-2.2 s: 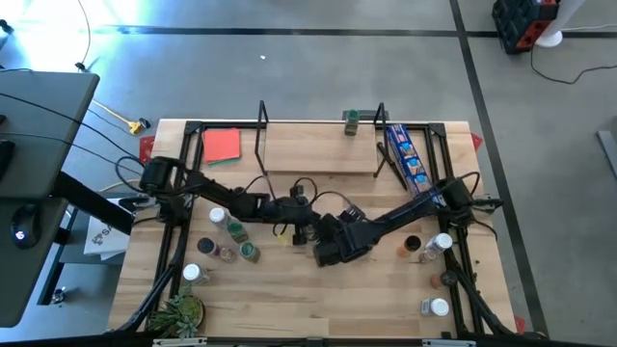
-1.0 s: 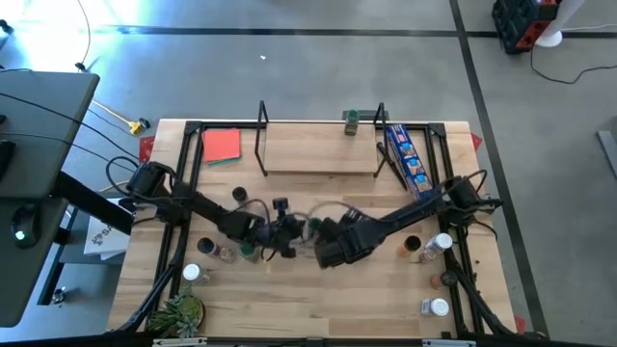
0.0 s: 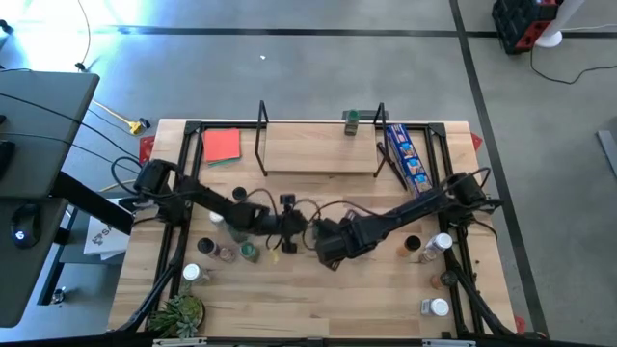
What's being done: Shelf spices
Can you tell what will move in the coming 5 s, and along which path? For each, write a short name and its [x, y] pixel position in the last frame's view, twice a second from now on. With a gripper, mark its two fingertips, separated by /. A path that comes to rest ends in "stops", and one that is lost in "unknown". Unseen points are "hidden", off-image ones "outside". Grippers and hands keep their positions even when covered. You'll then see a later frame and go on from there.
green-capped spice jar: hidden hidden [323, 229] hidden hidden hidden hidden hidden [351, 143] hidden hidden
robot's left gripper: [308, 221]/[308, 221] [312, 231]/[312, 231] [298, 224]/[298, 224] [294, 225]/[294, 225] [280, 217]/[280, 217] [283, 214]/[283, 214] [297, 219]/[297, 219] stops
robot's right gripper: [327, 244]/[335, 230] [337, 227]/[347, 214] [328, 231]/[337, 217] [314, 228]/[324, 212] [317, 230]/[324, 217] [337, 203]/[339, 191] [344, 151]/[344, 140] [346, 149]/[345, 138] [347, 144]/[346, 132] stops

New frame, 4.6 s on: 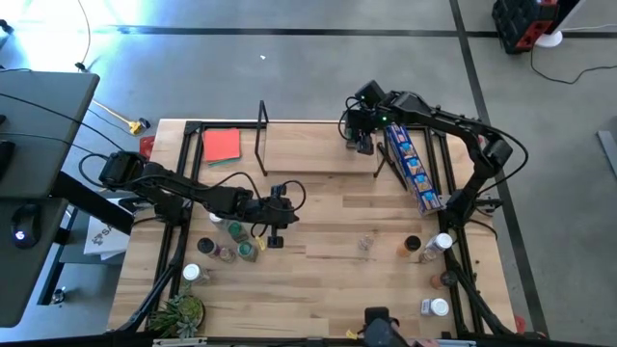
robot's right gripper: [349, 141]/[349, 129] [349, 141]/[349, 129] [349, 140]/[348, 128] [349, 141]/[349, 126] [351, 142]/[351, 127] [347, 156]/[347, 151] [347, 147]/[348, 145] [345, 143]/[346, 142] [361, 145]/[361, 143] [360, 134]/[361, 132] [363, 126]/[364, 124]

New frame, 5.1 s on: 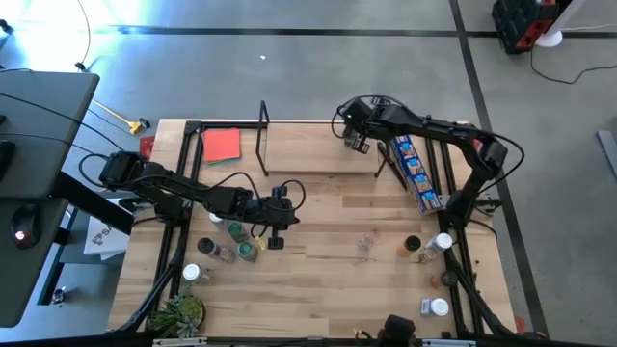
robot's left gripper: [299, 220]/[299, 220] [295, 218]/[295, 218] [286, 213]/[286, 213] [286, 213]/[286, 213] [284, 213]/[284, 213] [256, 222]/[256, 222] [235, 264]/[231, 269] [249, 260]/[245, 269] [256, 247]/[248, 264] stops
robot's right gripper: [365, 123]/[365, 122] [351, 156]/[351, 154] [354, 145]/[354, 143] [356, 142]/[357, 140] [342, 150]/[343, 148] [309, 185]/[309, 184] [303, 194]/[303, 194] [303, 194]/[304, 194] [304, 186]/[304, 186] stops

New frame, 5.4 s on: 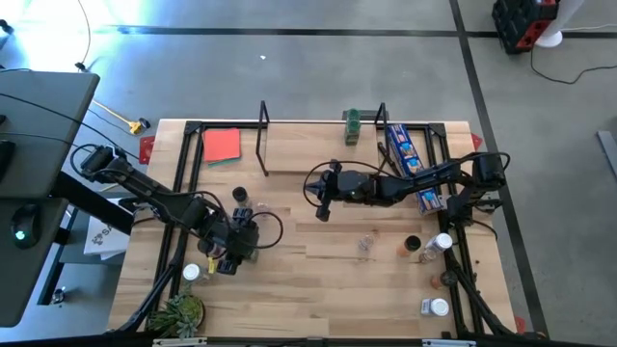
green-capped spice jar: [248, 252] [248, 253] hidden hidden hidden [331, 195] [329, 192] [327, 193] [326, 201] stops
robot's left gripper: [255, 239]/[250, 257] [253, 240]/[250, 258] [251, 245]/[249, 260] [280, 240]/[279, 253] [327, 198]/[327, 210] [331, 186]/[332, 199] [330, 185]/[330, 198] [328, 190]/[327, 202] [327, 195]/[327, 207] [329, 194]/[329, 208] [316, 182]/[315, 200]
robot's right gripper: [304, 187]/[304, 186] [304, 187]/[304, 186] [304, 190]/[304, 189] [331, 180]/[332, 180] [354, 181]/[354, 180] [357, 181]/[357, 181] [352, 187]/[355, 181] [345, 189]/[351, 174] [345, 190]/[351, 175] [345, 190]/[351, 175] [333, 207]/[335, 191]

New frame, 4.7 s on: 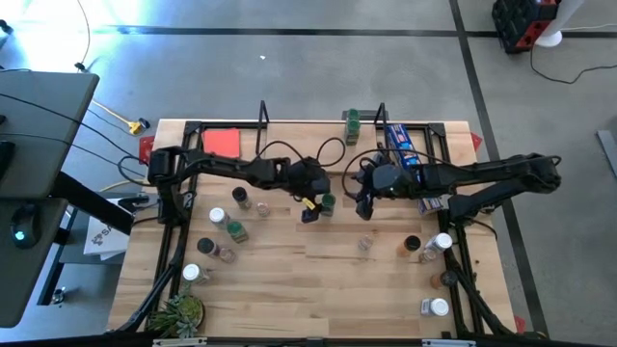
robot's left gripper: [329, 192]/[329, 209] [304, 180]/[305, 198] [302, 190]/[305, 207] [317, 200]/[319, 217] [322, 205]/[325, 221] [327, 205]/[329, 220] [328, 203]/[330, 219] [325, 202]/[327, 218] stops
robot's right gripper: [344, 193]/[350, 178] [322, 207]/[324, 191] [322, 206]/[324, 188] [322, 208]/[325, 191] [325, 209]/[328, 194] [331, 213]/[332, 197] [333, 214]/[332, 199] [341, 199]/[342, 188] [351, 161]/[352, 150] [350, 156]/[352, 143] [349, 155]/[351, 141]

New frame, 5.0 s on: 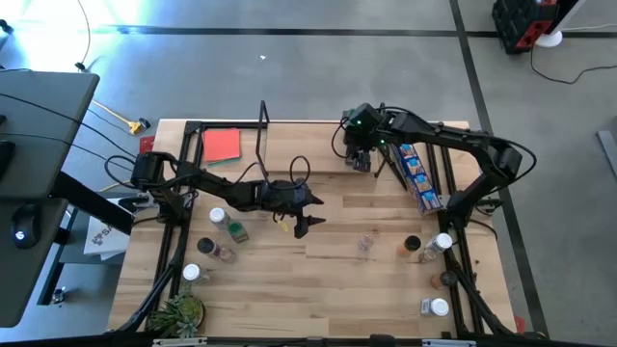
robot's left gripper: [323, 203]/[325, 220] [323, 204]/[325, 220] [323, 204]/[325, 220] [323, 204]/[325, 220] [323, 204]/[325, 220] [323, 204]/[325, 220] [323, 204]/[325, 220] [323, 204]/[325, 220] [301, 199]/[300, 218] [235, 186]/[242, 202] [223, 209]/[227, 226]
robot's right gripper: [349, 155]/[351, 141] [349, 156]/[350, 141] [348, 149]/[350, 133] [347, 180]/[348, 168] [351, 163]/[352, 160] [352, 155]/[353, 152] [356, 154]/[357, 151] [358, 153]/[359, 150] [343, 162]/[344, 159] [325, 181]/[325, 177] [324, 179]/[324, 176]

